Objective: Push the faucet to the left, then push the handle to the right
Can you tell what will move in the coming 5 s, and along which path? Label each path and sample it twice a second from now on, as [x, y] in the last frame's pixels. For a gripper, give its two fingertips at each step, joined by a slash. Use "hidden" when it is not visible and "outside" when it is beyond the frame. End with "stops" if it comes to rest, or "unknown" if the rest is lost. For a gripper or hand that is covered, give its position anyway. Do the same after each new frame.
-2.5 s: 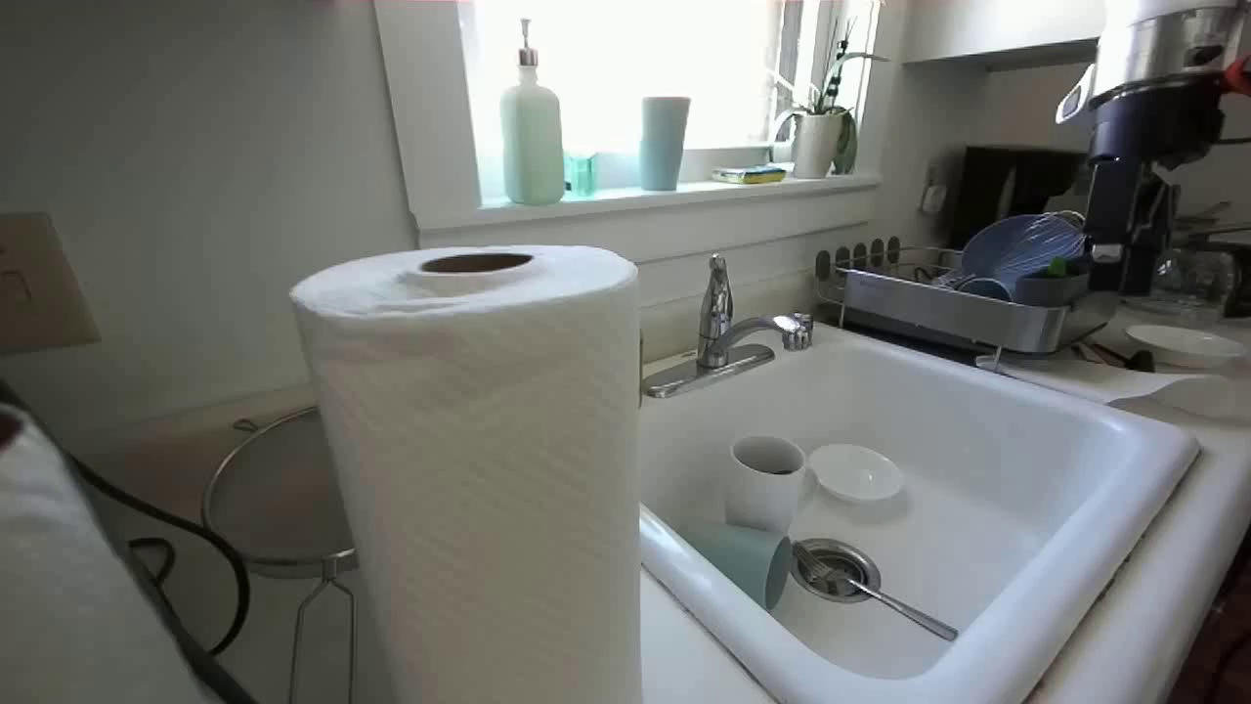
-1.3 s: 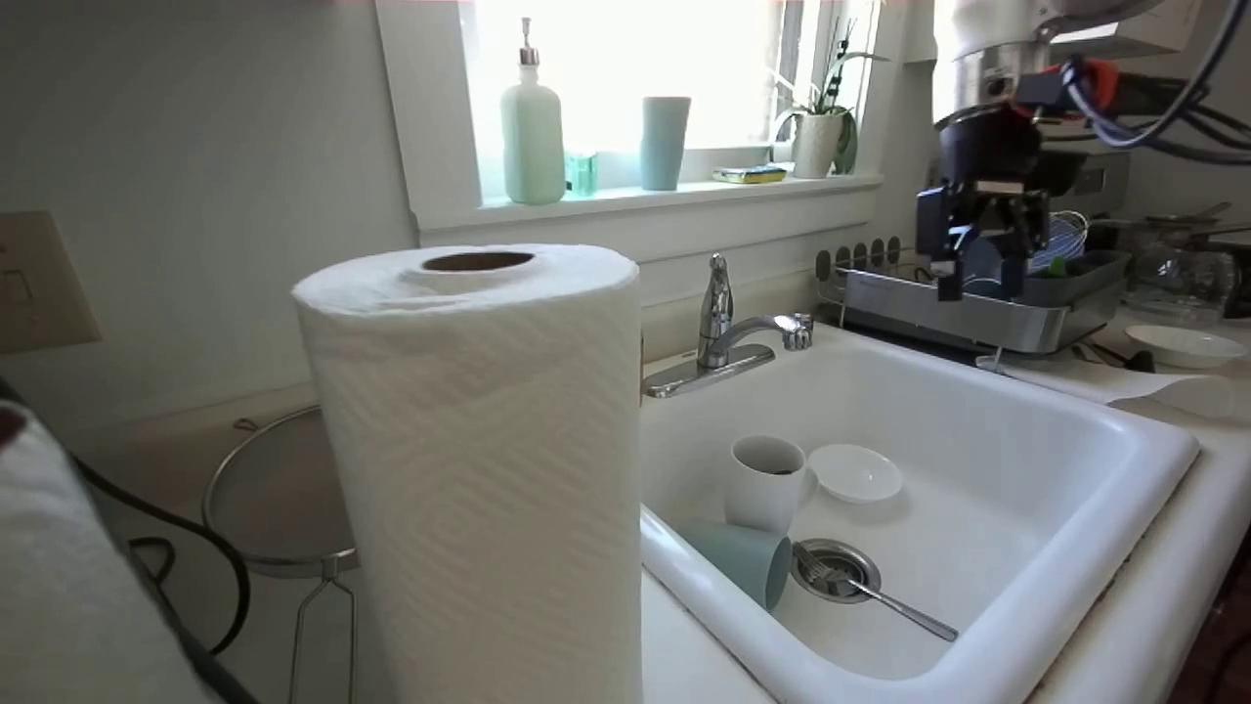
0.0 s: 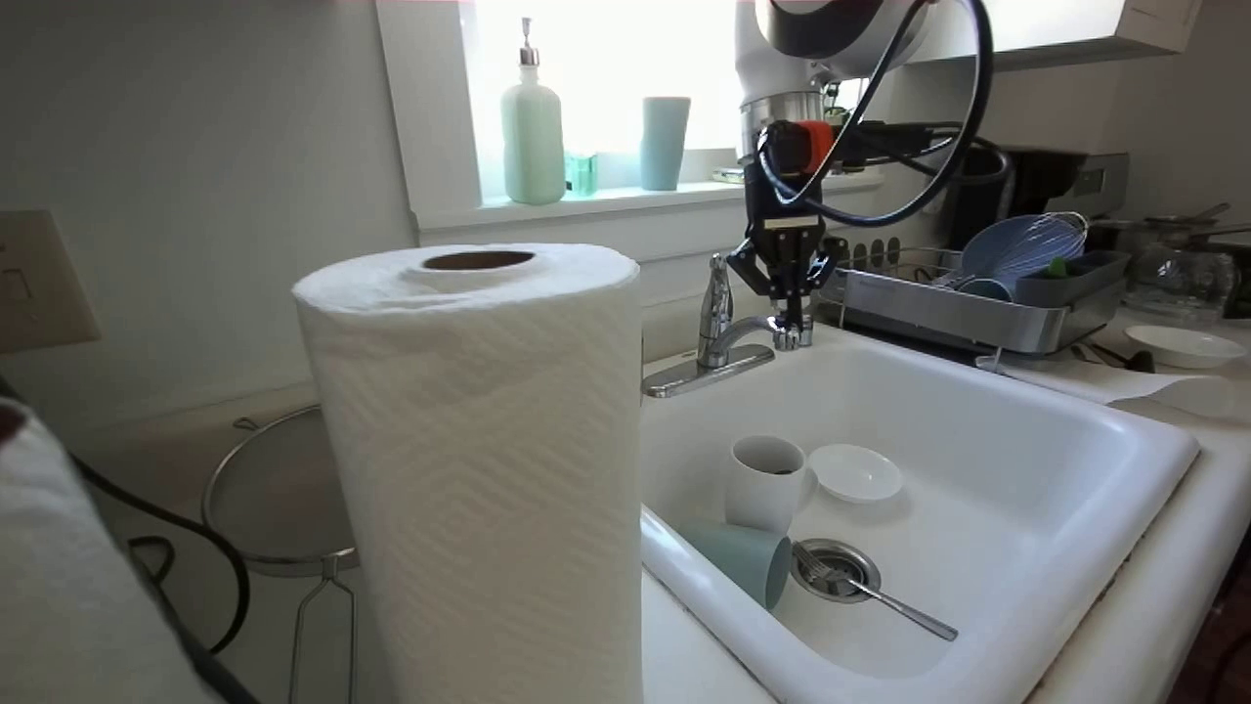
chrome faucet spout: [758, 332] [722, 336] [667, 329] stops
gripper: [794, 333]/[793, 333] [746, 332]/[745, 332] [672, 330]/[671, 330] [695, 347]/[695, 347] [763, 280]/[762, 280] [770, 242]/[769, 242] [715, 241]/[714, 241] [698, 266]/[697, 266] [721, 284]/[721, 284] [736, 289]/[736, 289] [734, 269]/[734, 269]

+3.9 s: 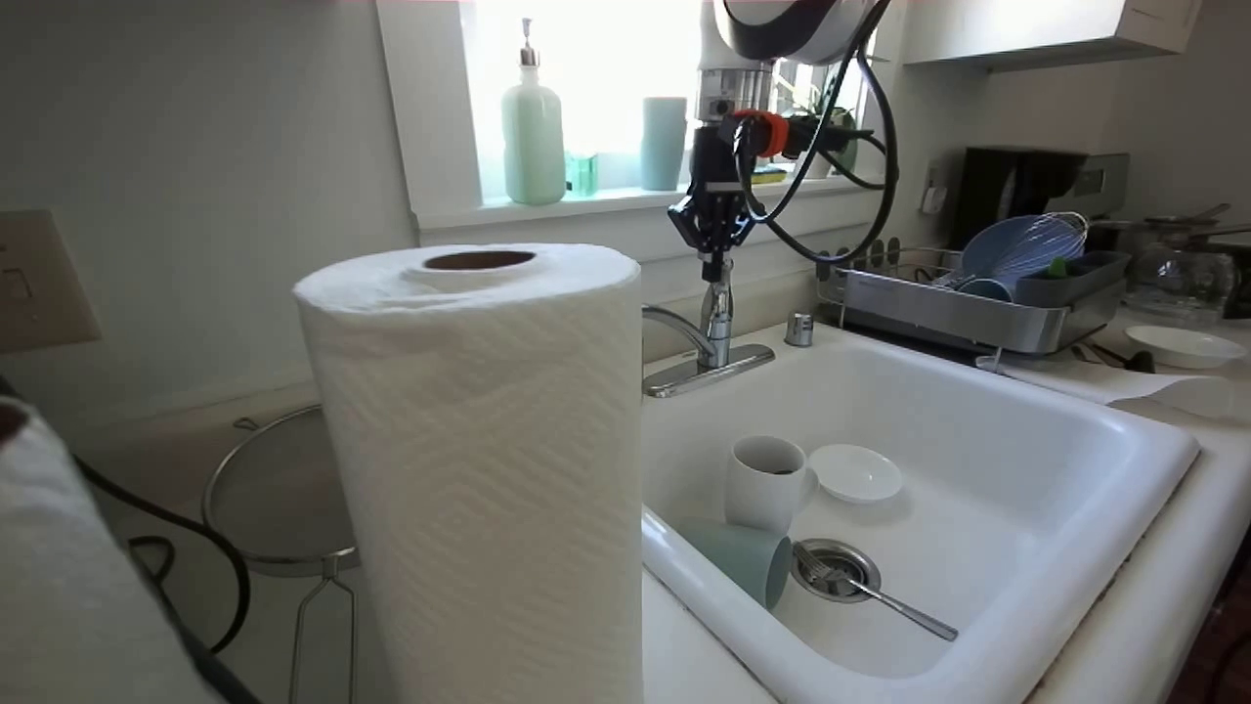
gripper: [713, 280]/[713, 280] [737, 290]/[736, 290] [734, 275]/[733, 275] [737, 269]/[736, 269] [738, 283]/[737, 283] [746, 281]/[745, 281] [732, 262]/[731, 262] [720, 272]/[720, 272] [718, 282]/[717, 282] [722, 284]/[722, 284] [737, 284]/[737, 284]

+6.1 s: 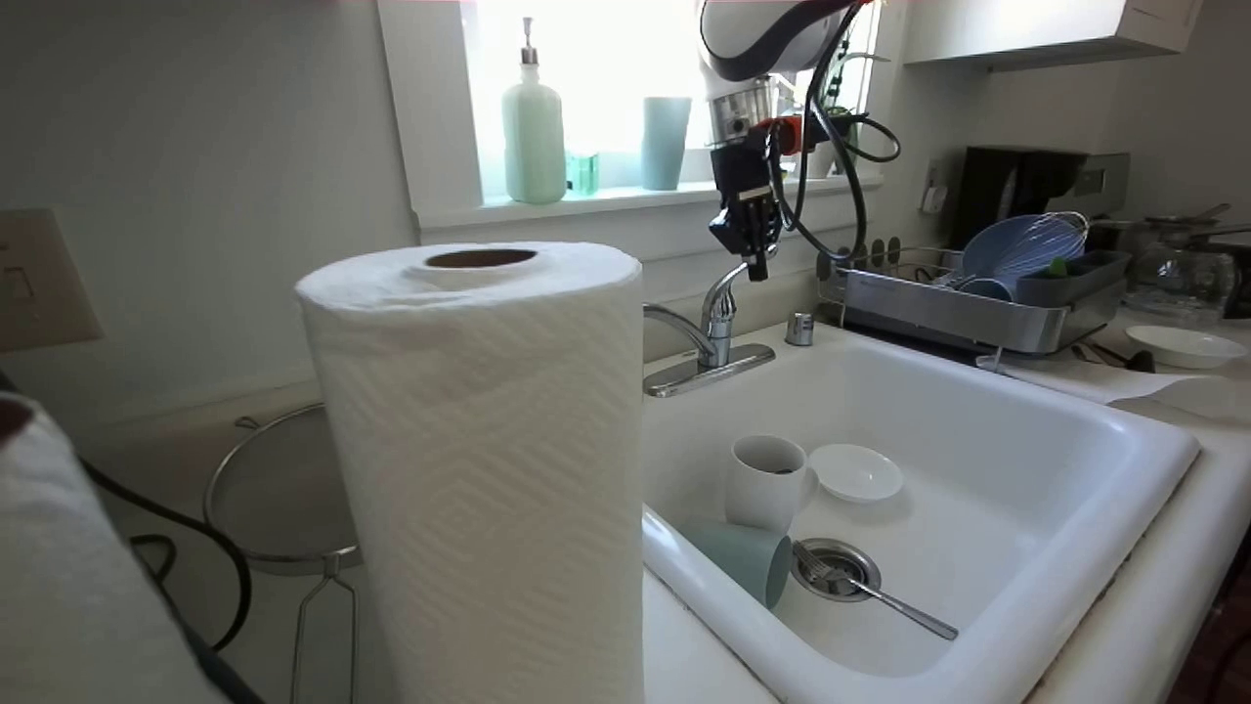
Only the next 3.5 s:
gripper: [761, 280]/[761, 280] [761, 280]/[760, 280] [761, 280]/[761, 280] [767, 268]/[766, 269] [788, 241]/[787, 241] [799, 173]/[782, 178] [847, 143]/[799, 155] [861, 148]/[806, 163]

